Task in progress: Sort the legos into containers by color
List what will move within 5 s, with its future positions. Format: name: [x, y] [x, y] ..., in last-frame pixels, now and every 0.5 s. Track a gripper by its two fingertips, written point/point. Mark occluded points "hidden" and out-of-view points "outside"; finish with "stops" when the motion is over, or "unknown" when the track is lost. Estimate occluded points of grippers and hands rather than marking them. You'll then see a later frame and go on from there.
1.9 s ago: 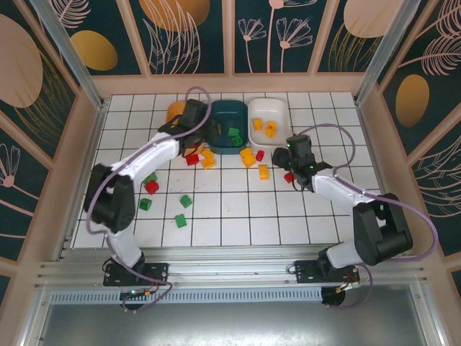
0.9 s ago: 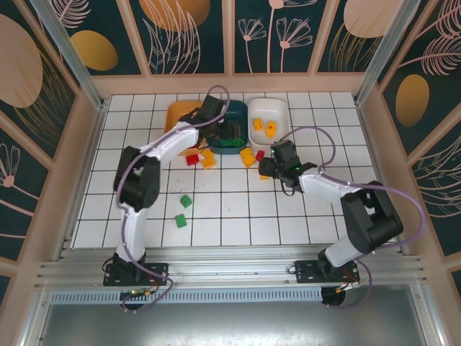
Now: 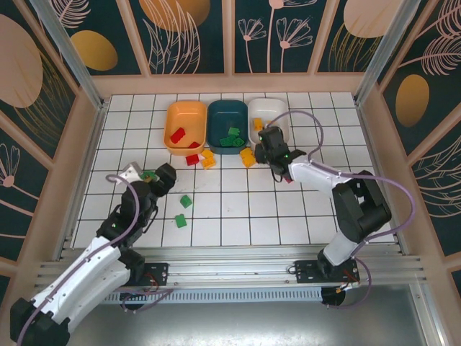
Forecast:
red lego brick: [290, 177] [290, 177] [290, 177] hidden hidden hidden hidden [190, 139] stops
robot's left gripper: [151, 179]/[168, 165] [147, 202]/[160, 184] [162, 197]/[178, 183] [180, 186]/[197, 175] [176, 184]/[192, 174] [162, 187]/[181, 174] [149, 193]/[167, 178] [154, 188]/[172, 174] [175, 192]/[193, 187] [176, 201]/[195, 200] [179, 194]/[190, 194]
robot's right gripper: [262, 150]/[268, 150] [262, 124]/[275, 126] [281, 148]/[298, 152] [284, 176]/[297, 183] [281, 168]/[293, 174] [269, 160]/[275, 161] [190, 132]/[196, 131] [184, 131]/[198, 129] [239, 146]/[252, 147] [246, 154]/[260, 155] [246, 154]/[260, 155]

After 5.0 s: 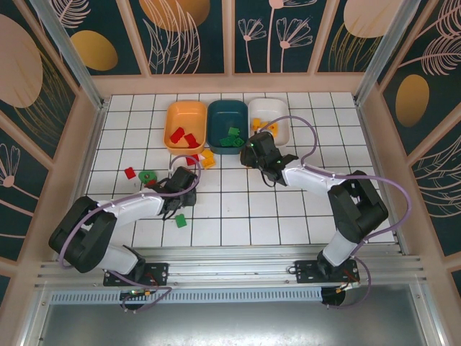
robot's left gripper: [179, 194]/[190, 194] [182, 195]/[194, 194] [185, 197]/[197, 196] [183, 202]/[194, 202] [186, 198]/[194, 198] [222, 137]/[230, 136] [224, 123]/[239, 122] [192, 123]/[216, 119] [170, 156]/[193, 150] [162, 162]/[184, 155] [163, 163]/[185, 156]
robot's right gripper: [246, 154]/[260, 155] [246, 153]/[260, 154] [246, 153]/[260, 155] [245, 153]/[260, 155] [246, 153]/[260, 154] [274, 147]/[288, 151] [263, 157]/[277, 160] [243, 153]/[257, 151] [240, 160]/[253, 157] [235, 163]/[246, 160] [232, 162]/[247, 158]

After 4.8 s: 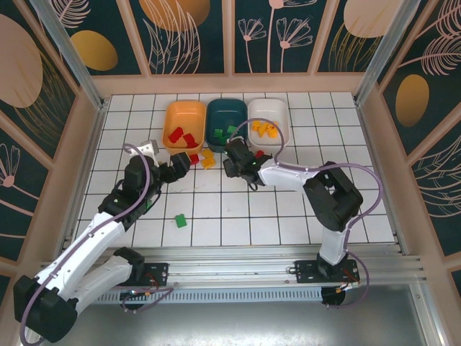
small red lego brick: [259, 156] [259, 156] [259, 156] [259, 156] [259, 156] [259, 156] hidden hidden hidden hidden [176, 143]
robot's left gripper: [162, 163]/[184, 155] [163, 165]/[185, 158] [163, 165]/[185, 158] [171, 170]/[191, 162] [181, 175]/[201, 168] [168, 170]/[189, 161] [166, 175]/[186, 165] [165, 177]/[186, 167] [156, 176]/[177, 164] [149, 191]/[165, 174] [144, 188]/[159, 170]
robot's right gripper: [230, 165]/[243, 161] [229, 165]/[244, 160] [229, 168]/[237, 165] [249, 130]/[258, 130] [265, 125]/[280, 127] [257, 152]/[273, 157] [255, 157]/[268, 161] [257, 155]/[263, 157] [246, 154]/[252, 155] [187, 135]/[193, 135] [181, 138]/[195, 135]

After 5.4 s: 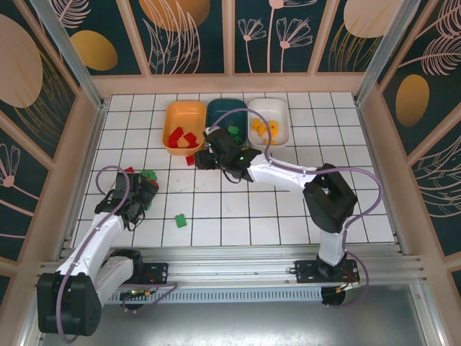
robot's left gripper: [137, 210]/[150, 190] [140, 213]/[148, 198] [139, 212]/[146, 200] [140, 205]/[145, 195] [141, 202]/[148, 191] [143, 204]/[151, 194] [144, 203]/[150, 195] [147, 198]/[152, 193] [150, 196]/[154, 191] [162, 177]/[167, 172] [203, 129]/[207, 125]
robot's right gripper: [199, 157]/[213, 153] [208, 165]/[222, 162] [209, 165]/[223, 162] [210, 165]/[224, 161] [212, 163]/[225, 160] [212, 163]/[226, 160] [214, 163]/[228, 160] [215, 162]/[229, 159] [220, 159]/[234, 157] [244, 148]/[258, 149] [258, 153]/[272, 154]

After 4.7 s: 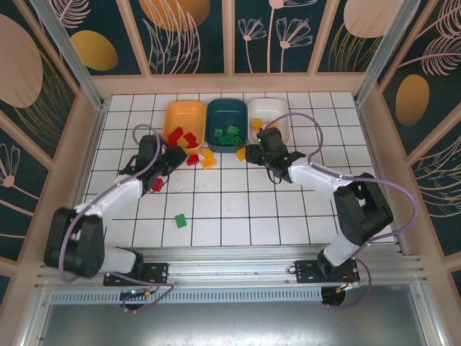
yellow lego brick: [243, 154] [243, 154] [243, 154] hidden hidden hidden hidden hidden [269, 133] stops
robot's left gripper: [178, 158]/[182, 154] [214, 123]/[219, 120] [217, 115]/[232, 107] [194, 138]/[210, 130] [182, 159]/[198, 150] [181, 162]/[197, 153] [172, 188]/[188, 177] [164, 213]/[182, 202] [171, 227]/[189, 221] [172, 226]/[182, 224] [175, 223]/[182, 222]
robot's right gripper: [251, 151]/[265, 152] [262, 151]/[277, 153] [256, 150]/[272, 151] [238, 155]/[252, 152] [235, 159]/[247, 155] [237, 162]/[246, 160] [266, 125]/[275, 125] [268, 122]/[284, 124] [267, 137]/[282, 140] [269, 140]/[284, 142] [271, 143]/[286, 145]

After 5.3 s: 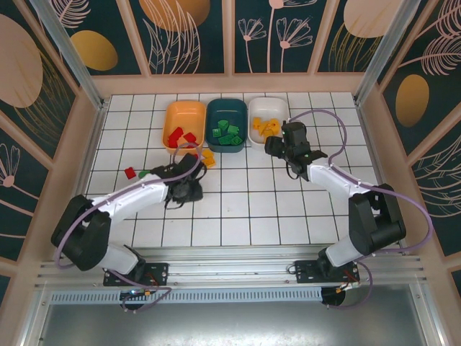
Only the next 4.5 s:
yellow lego brick: [208, 163] [208, 163] hidden hidden hidden hidden hidden hidden [274, 139] hidden
robot's left gripper: [190, 196]/[197, 195] [234, 129]/[240, 129] [221, 120]/[239, 118] [167, 142]/[190, 133] [151, 182]/[171, 169] [152, 184]/[172, 171] [157, 182]/[176, 171] [151, 187]/[172, 175] [147, 184]/[168, 175] [161, 181]/[176, 175]
robot's right gripper: [271, 142]/[286, 145] [265, 147]/[280, 150] [263, 149]/[279, 151] [215, 162]/[234, 159] [200, 162]/[218, 155] [205, 162]/[215, 158] [225, 140]/[236, 138] [262, 129]/[279, 129] [259, 125]/[279, 126] [256, 135]/[276, 135]

